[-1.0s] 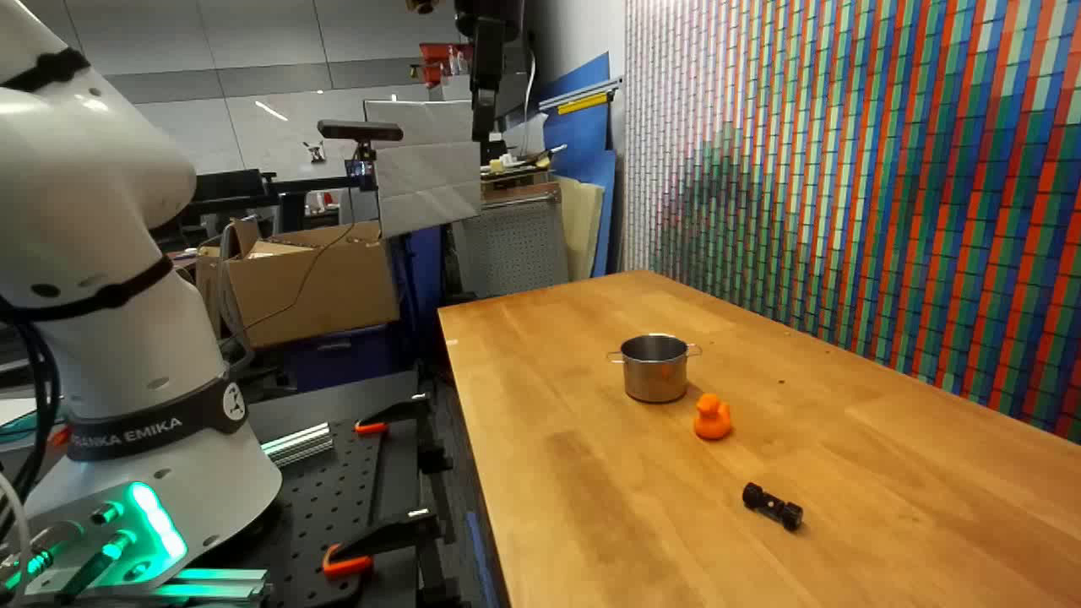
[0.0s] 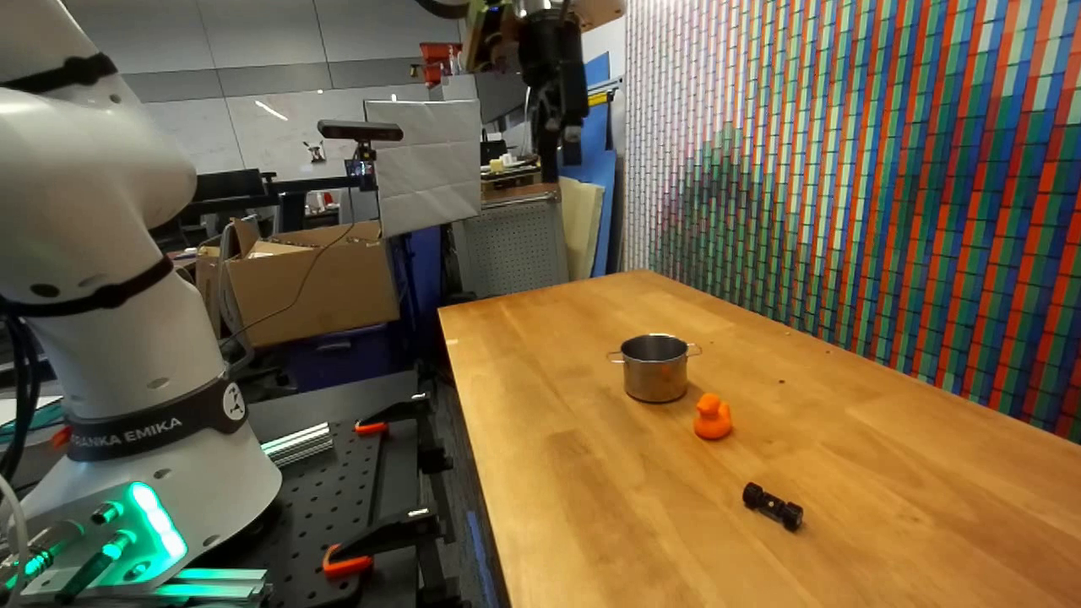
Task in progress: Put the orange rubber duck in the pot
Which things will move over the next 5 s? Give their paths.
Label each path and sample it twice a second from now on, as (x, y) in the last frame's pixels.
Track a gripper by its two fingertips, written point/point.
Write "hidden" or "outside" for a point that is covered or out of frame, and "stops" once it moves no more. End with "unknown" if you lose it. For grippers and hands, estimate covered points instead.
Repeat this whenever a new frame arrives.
orange rubber duck: (713, 417) (713, 417) (713, 417) (713, 417) (713, 417) (714, 412) (716, 387) (677, 350) (638, 312) (636, 327) (649, 365)
gripper: (575, 164)/(553, 182) (708, 231)/(670, 244) (742, 342)/(700, 338) (730, 407)/(690, 393) (731, 433)/(702, 420) (715, 441)/(700, 431) (727, 409)/(713, 400) (702, 339)/(690, 334) (639, 331)/(630, 325) (638, 342)/(629, 336) (678, 321)/(660, 312)

